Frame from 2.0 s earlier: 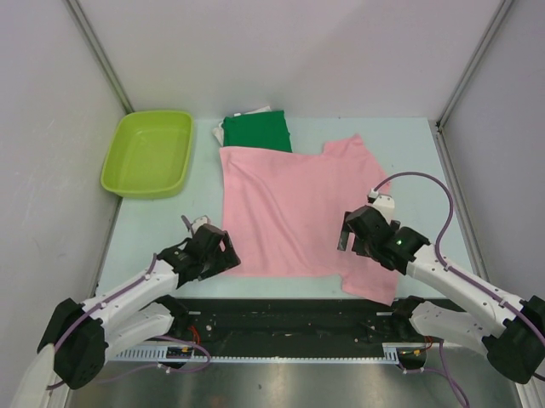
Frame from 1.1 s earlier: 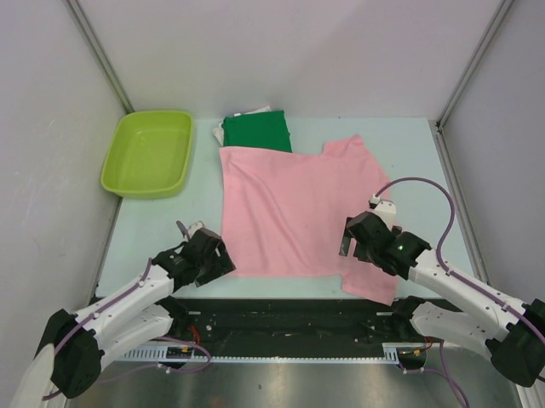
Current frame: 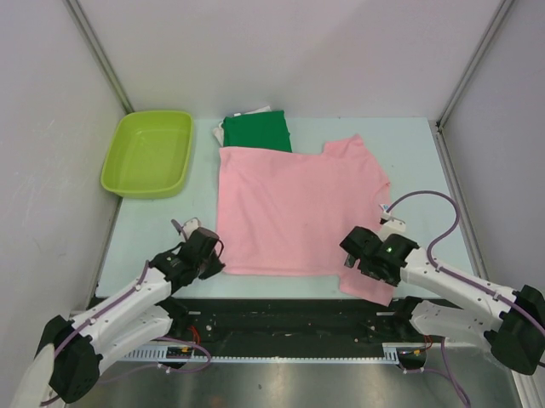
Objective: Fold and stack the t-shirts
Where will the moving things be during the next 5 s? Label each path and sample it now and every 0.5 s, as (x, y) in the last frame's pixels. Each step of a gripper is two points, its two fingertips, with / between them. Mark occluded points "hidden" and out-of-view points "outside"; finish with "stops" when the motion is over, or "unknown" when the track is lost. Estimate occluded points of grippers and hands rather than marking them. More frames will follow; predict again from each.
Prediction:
robot's left gripper: (220, 265)/(220, 265) (208, 257)/(208, 257) (209, 257)/(209, 257) (210, 255)/(210, 255) (211, 255)/(211, 255) (211, 254)/(211, 254) (211, 254)/(211, 254) (212, 252)/(212, 252) (213, 246)/(213, 246) stops
robot's right gripper: (356, 262)/(386, 274) (356, 276)/(386, 289) (350, 295)/(379, 309) (344, 293)/(371, 306) (351, 253)/(378, 267) (354, 240)/(380, 253) (352, 230)/(376, 244) (353, 214)/(376, 229) (351, 210)/(376, 223) (350, 255)/(376, 269) (362, 278)/(384, 294)

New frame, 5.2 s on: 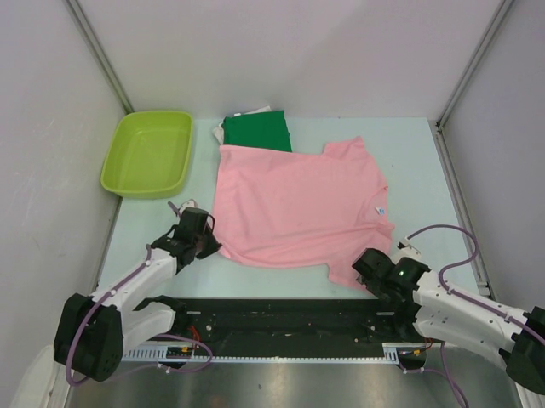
pink t-shirt: (304, 208) (304, 208) (304, 208) (304, 207) (304, 198) (304, 193) stops
robot's left gripper: (217, 245)/(217, 245) (218, 246)/(218, 246) (218, 245)/(218, 245) (217, 244)/(217, 244) (214, 227)/(214, 227) (213, 221)/(213, 221) (215, 205)/(215, 205) (218, 209)/(218, 209) (216, 206)/(216, 206) (216, 206)/(216, 206) (197, 205)/(221, 189)
robot's right gripper: (364, 280)/(380, 293) (363, 283)/(378, 293) (370, 289)/(376, 294) (372, 279)/(372, 279) (390, 242)/(390, 242) (398, 227)/(398, 227) (389, 209)/(389, 209) (379, 200)/(379, 200) (372, 188)/(372, 188) (368, 185)/(368, 185) (357, 165)/(382, 180)

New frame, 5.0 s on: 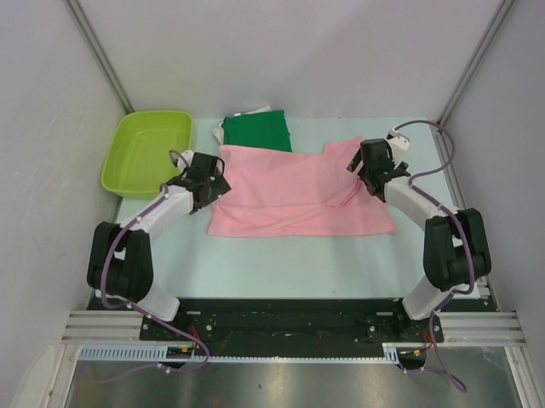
pink t-shirt: (302, 191) (302, 191) (302, 191) (302, 191) (302, 191) (301, 191) (300, 193) (298, 197) (298, 206) (297, 216) (298, 219)
robot's left gripper: (197, 205)/(221, 189) (207, 238)/(231, 224) (217, 251)/(236, 233) (219, 243)/(231, 228) (220, 234)/(220, 234) (217, 235)/(217, 235) (215, 237)/(215, 237) (211, 242)/(211, 242) (209, 254)/(209, 254) (206, 262)/(206, 262) (203, 270)/(213, 255)
robot's right gripper: (357, 165)/(382, 180) (363, 209)/(390, 223) (366, 234)/(388, 251) (367, 229)/(388, 248) (369, 228)/(390, 247) (370, 231)/(387, 251) (379, 230)/(387, 244) (388, 236)/(388, 236) (393, 243)/(393, 243) (386, 265)/(386, 265) (382, 262)/(393, 278)

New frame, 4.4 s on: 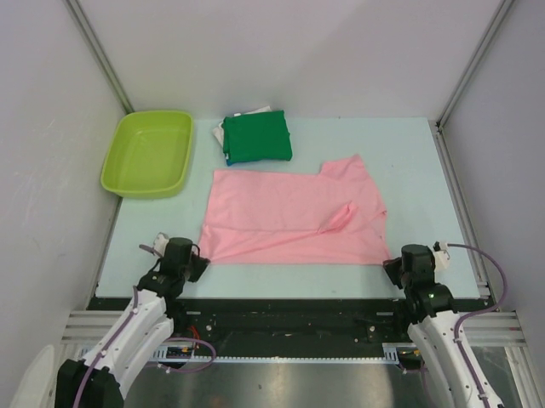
robot's left gripper: (207, 262)/(207, 262) (204, 269)/(209, 261) (203, 262)/(219, 240) (208, 241)/(225, 219) (205, 240)/(223, 219) (205, 240)/(222, 219) (204, 238)/(223, 218) (208, 234)/(227, 215) (212, 200)/(233, 184) (206, 188)/(226, 181) (208, 182)/(223, 177)
robot's right gripper: (386, 263)/(386, 263) (383, 265)/(391, 277) (362, 233)/(381, 252) (329, 214)/(347, 231) (318, 204)/(334, 220) (323, 202)/(341, 216) (345, 209)/(366, 222) (358, 190)/(379, 202) (368, 178)/(388, 191) (359, 168)/(379, 178) (356, 168)/(376, 178)

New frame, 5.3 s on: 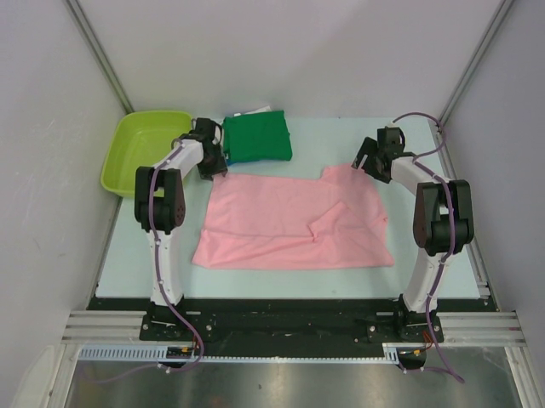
pink t-shirt: (297, 221) (297, 221) (297, 221) (297, 221) (297, 221) (297, 221) (297, 217) (298, 220) (296, 231) (294, 238) (293, 240)
robot's left gripper: (213, 179)/(223, 176) (219, 176)/(219, 176) (218, 176)/(218, 176) (218, 176)/(218, 176) (217, 176)/(217, 176) (216, 177)/(216, 177) (212, 167)/(212, 167) (208, 187)/(208, 187) (200, 200)/(200, 200) (198, 223)/(198, 223) (185, 229)/(209, 214)
robot's right gripper: (354, 167)/(375, 176) (353, 164)/(374, 173) (358, 164)/(372, 170) (358, 160)/(366, 164) (360, 161)/(360, 161) (360, 161)/(360, 161) (370, 145)/(370, 145) (385, 159)/(385, 159) (386, 196)/(386, 196) (386, 222)/(386, 222) (364, 241)/(391, 256)

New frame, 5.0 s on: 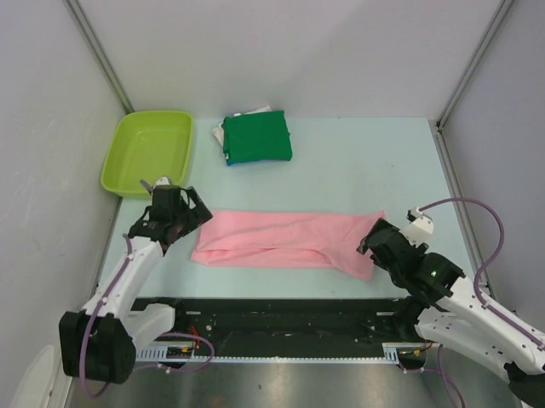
robot's left gripper: (185, 229)/(209, 214) (195, 214)/(219, 200) (197, 213)/(221, 199) (208, 218)/(232, 206) (208, 222)/(232, 211) (206, 221)/(230, 209) (202, 210)/(227, 197) (205, 219)/(229, 206) (209, 224)/(233, 212) (209, 227)/(233, 215) (206, 228)/(231, 216)
robot's right gripper: (364, 241)/(391, 255) (373, 208)/(394, 225) (376, 203)/(385, 211) (372, 205)/(382, 214) (378, 214)/(378, 214) (391, 213)/(394, 216) (382, 188)/(405, 207) (369, 224)/(388, 247) (366, 259)/(384, 283) (368, 254)/(379, 269) (375, 247)/(375, 247)

